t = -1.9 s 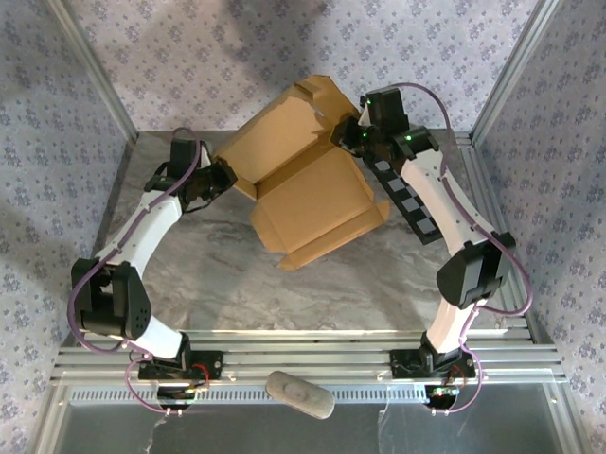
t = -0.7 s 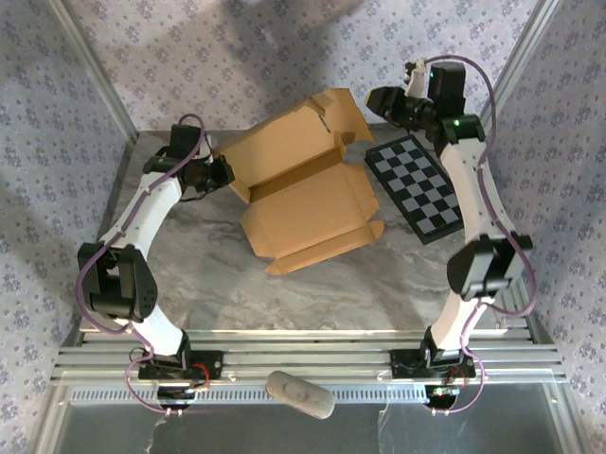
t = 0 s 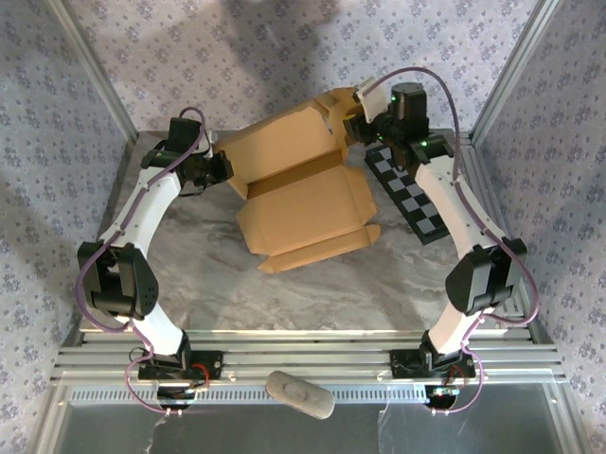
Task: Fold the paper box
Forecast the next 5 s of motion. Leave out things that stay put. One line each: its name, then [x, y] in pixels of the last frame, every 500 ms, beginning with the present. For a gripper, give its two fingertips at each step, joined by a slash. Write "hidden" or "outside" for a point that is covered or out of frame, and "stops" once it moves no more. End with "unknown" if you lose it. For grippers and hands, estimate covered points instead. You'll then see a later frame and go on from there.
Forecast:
brown cardboard box: [302, 181] [305, 176] [309, 170] [307, 178] [304, 187] [299, 194] [297, 200] [296, 201] [297, 201] [298, 196] [299, 190]
robot's right gripper: [346, 119]/[360, 109] [348, 112]/[348, 112] [353, 102]/[353, 102] [346, 102]/[357, 96] [375, 107]/[412, 93] [386, 135]/[402, 129] [365, 143]/[377, 135] [350, 156]/[360, 147] [332, 154]/[342, 144] [328, 145]/[337, 137] [333, 127]/[333, 127]

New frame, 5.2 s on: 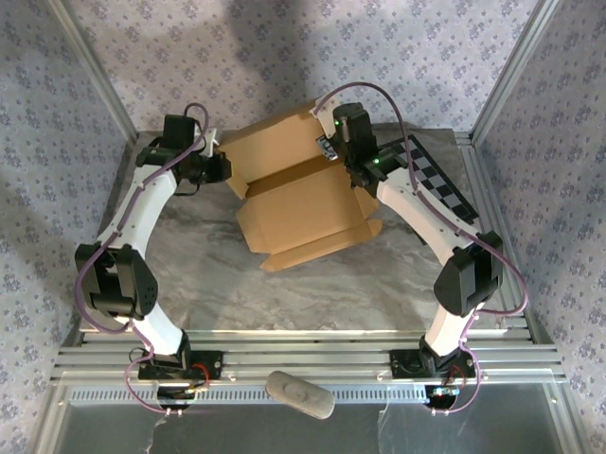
robot's left gripper: [229, 172]/[230, 172] [232, 171]/[234, 171] [232, 171]/[233, 171] [237, 170]/[238, 170] [241, 172]/[243, 172] [241, 174]/[242, 173] [240, 174]/[241, 174] [235, 172]/[237, 171] stops
robot's right gripper: [331, 124]/[331, 124] [334, 120]/[339, 118] [335, 115]/[335, 115] [343, 116]/[344, 116] [352, 121]/[358, 119] [350, 122]/[359, 118] [348, 122]/[360, 118] [345, 126]/[358, 121] [343, 126]/[356, 120] [345, 126]/[345, 126] [341, 127]/[357, 121]

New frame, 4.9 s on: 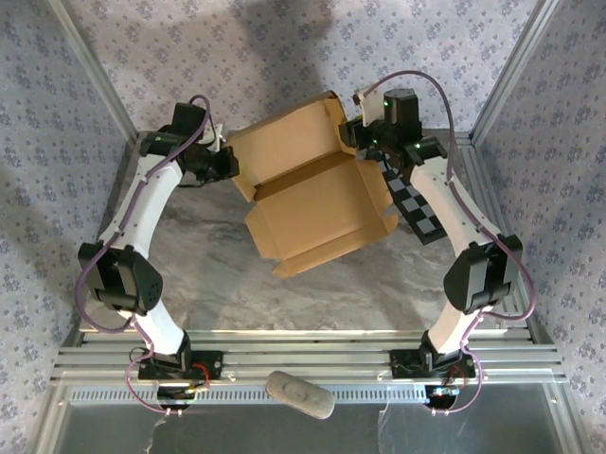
robot's right gripper: [343, 126]/[356, 120] [337, 134]/[352, 127] [332, 122]/[348, 114] [337, 118]/[338, 118] [340, 118]/[341, 117] [342, 122]/[351, 118] [345, 124]/[359, 119] [349, 133]/[365, 127] [343, 114]/[354, 110] [346, 117]/[347, 116] [339, 125]/[361, 114]

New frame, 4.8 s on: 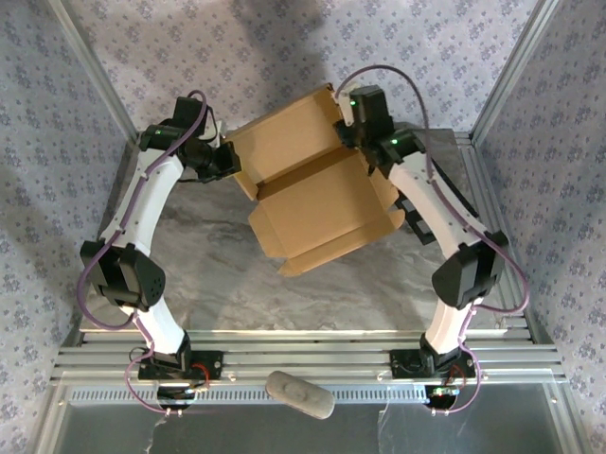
brown cardboard box: [312, 180] [312, 180] [312, 181] [309, 187] [301, 201] [300, 211] [292, 201] [291, 195] [291, 188] [288, 183] [286, 189]
robot's left gripper: [237, 171]/[239, 171] [237, 171]/[239, 171] [238, 172]/[239, 171] [234, 175]/[236, 174] [226, 180]/[228, 179] [228, 186]/[230, 185] [224, 187]/[225, 187] [221, 191]/[223, 190] [223, 188]/[224, 187] [224, 192]/[225, 191] [224, 219]/[229, 213]
robot's right gripper: [342, 125]/[360, 115] [347, 120]/[370, 110] [333, 105]/[349, 97] [335, 107]/[337, 106] [333, 124]/[334, 123] [335, 138]/[336, 138] [337, 150]/[359, 146] [348, 222]/[368, 235] [332, 234]/[348, 250] [322, 217]/[332, 229] [320, 201]/[321, 201]

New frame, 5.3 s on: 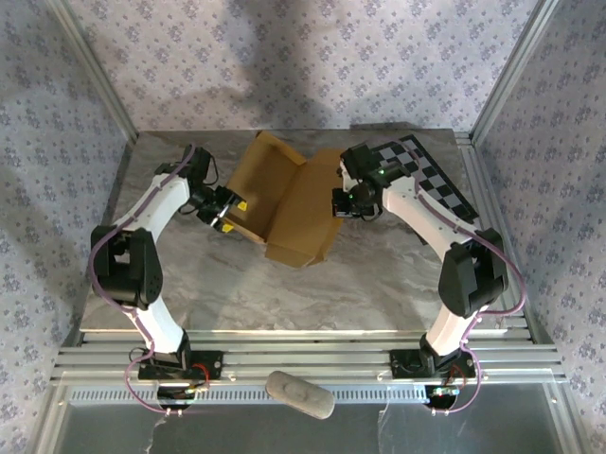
brown cardboard box: [290, 198] [294, 203] [286, 213] [286, 210] [286, 209] [287, 206] [286, 210] [283, 216] [303, 217] [310, 218] [317, 219]
robot's left gripper: [232, 225]/[243, 210] [240, 238]/[252, 217] [246, 253]/[257, 233] [251, 246]/[264, 225] [249, 248]/[267, 229] [248, 241]/[270, 223] [248, 244]/[276, 225] [243, 239]/[268, 222] [230, 179]/[247, 169] [253, 150]/[273, 150] [268, 143]/[283, 152]
robot's right gripper: [336, 214]/[337, 214] [351, 214]/[351, 214] [333, 214]/[333, 214] [332, 211]/[332, 211] [330, 213]/[331, 213] [334, 211]/[334, 211] [334, 213]/[335, 213] [336, 214]/[336, 214] [353, 209]/[354, 209] [355, 190]/[356, 190] [357, 179]/[357, 178]

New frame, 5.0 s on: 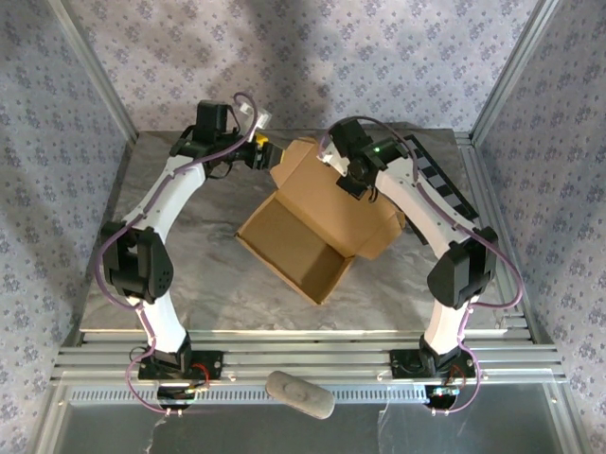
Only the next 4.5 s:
brown cardboard box: [317, 219] [315, 218] [309, 216] [300, 214] [295, 201] [294, 195] [291, 192] [286, 186] [282, 184] [280, 184]
robot's left gripper: [268, 142]/[283, 152] [280, 152]/[293, 161] [290, 154]/[290, 155] [268, 180]/[268, 180] [247, 164]/[247, 164] [244, 169]/[244, 169] [236, 167]/[236, 168] [235, 162]/[235, 162] [232, 161]/[232, 161] [229, 161]/[229, 161]
robot's right gripper: [357, 179]/[357, 179] [354, 176]/[354, 176] [348, 170]/[348, 170] [343, 169]/[364, 164] [388, 202]/[396, 218] [388, 179]/[388, 197] [381, 168]/[391, 176] [346, 177]/[358, 173] [340, 161]/[353, 159] [328, 160]/[336, 159]

